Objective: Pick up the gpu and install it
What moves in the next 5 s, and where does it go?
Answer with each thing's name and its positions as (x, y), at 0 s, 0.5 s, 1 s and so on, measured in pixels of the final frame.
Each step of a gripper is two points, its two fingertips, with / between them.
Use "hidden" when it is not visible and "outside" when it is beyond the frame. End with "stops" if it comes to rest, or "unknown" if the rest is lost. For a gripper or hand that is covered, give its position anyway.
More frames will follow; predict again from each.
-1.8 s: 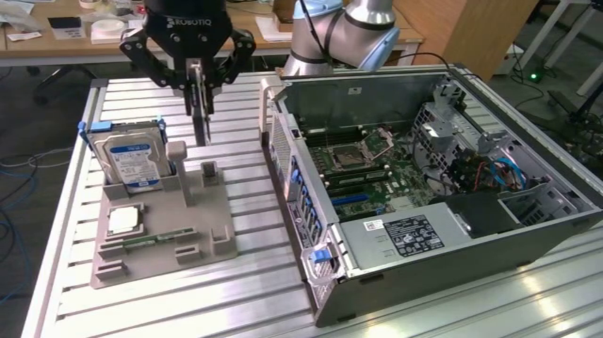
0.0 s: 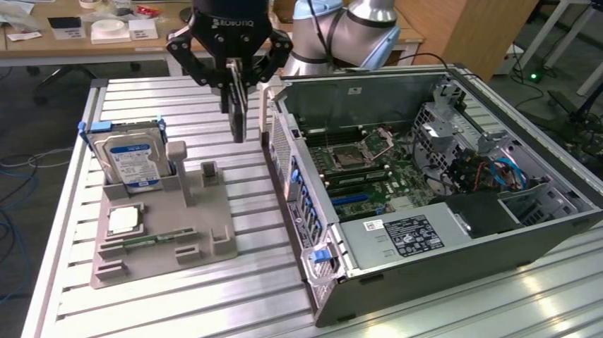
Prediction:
graphics card: (236, 100) (246, 99) (257, 98) (268, 98) (276, 97) (285, 97) (293, 96) (301, 96) (309, 95) (318, 95) (323, 94)
gripper: (241, 110)/(226, 111) (250, 110)/(235, 110) (260, 109)/(246, 110) (269, 108)/(255, 109) (278, 108)/(264, 109) (287, 107)/(273, 108) (296, 107)/(283, 107) (304, 106)/(291, 107) (310, 106)/(298, 107) (316, 106)/(303, 107) (321, 106)/(308, 106)

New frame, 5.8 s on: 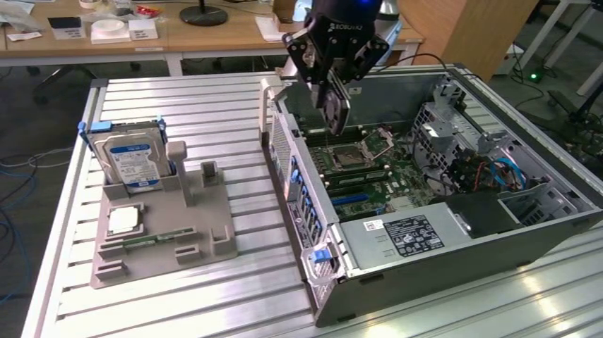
graphics card: (332, 94) (337, 93) (342, 93) (347, 93) (352, 92) (358, 92) (364, 92) (368, 91) (374, 91) (380, 90) (386, 90)
gripper: (329, 105)/(317, 106) (334, 105)/(322, 106) (338, 105)/(326, 106) (343, 105)/(331, 106) (348, 105)/(336, 105) (353, 104)/(342, 105) (358, 104)/(347, 105) (363, 104)/(352, 105) (368, 104)/(357, 104) (374, 103)/(363, 104) (379, 103)/(368, 104)

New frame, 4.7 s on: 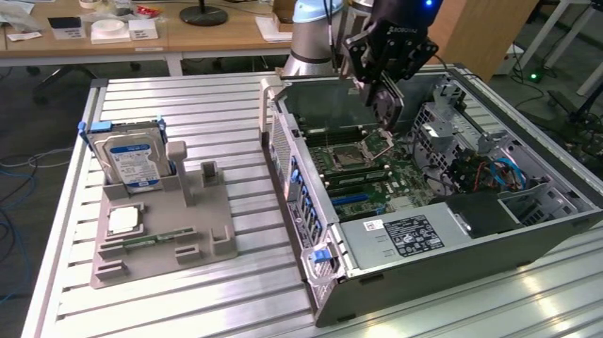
graphics card: (383, 90) (388, 90) (393, 90) (398, 89) (403, 88) (408, 88) (413, 88) (418, 88) (423, 87) (428, 87) (432, 86)
gripper: (376, 103)/(365, 104) (381, 103)/(370, 104) (386, 103)/(376, 103) (392, 103)/(381, 103) (397, 102)/(386, 103) (402, 102)/(392, 103) (407, 102)/(397, 102) (413, 101)/(402, 102) (418, 101)/(408, 102) (423, 101)/(413, 102) (427, 101)/(417, 101)

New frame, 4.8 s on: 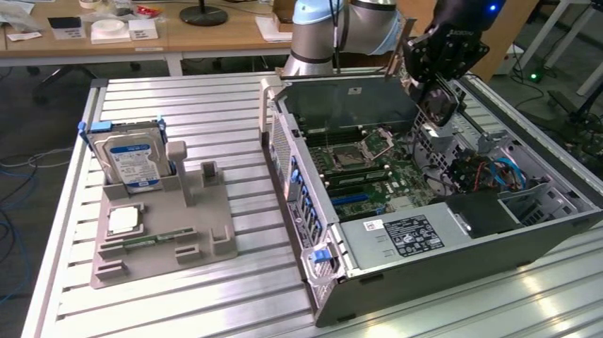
gripper: (425, 101)/(416, 101) (430, 101)/(420, 101) (436, 100)/(426, 101) (445, 100)/(436, 100) (433, 101)/(423, 102) (426, 102)/(416, 102) stops

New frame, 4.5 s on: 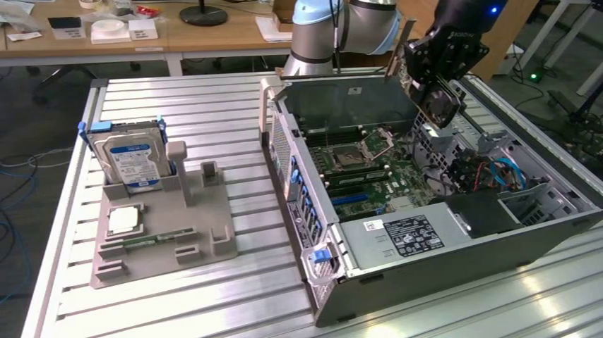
graphics card: (431, 87) (429, 87) (428, 87) (426, 87) (425, 87) (424, 87) (422, 87) stops

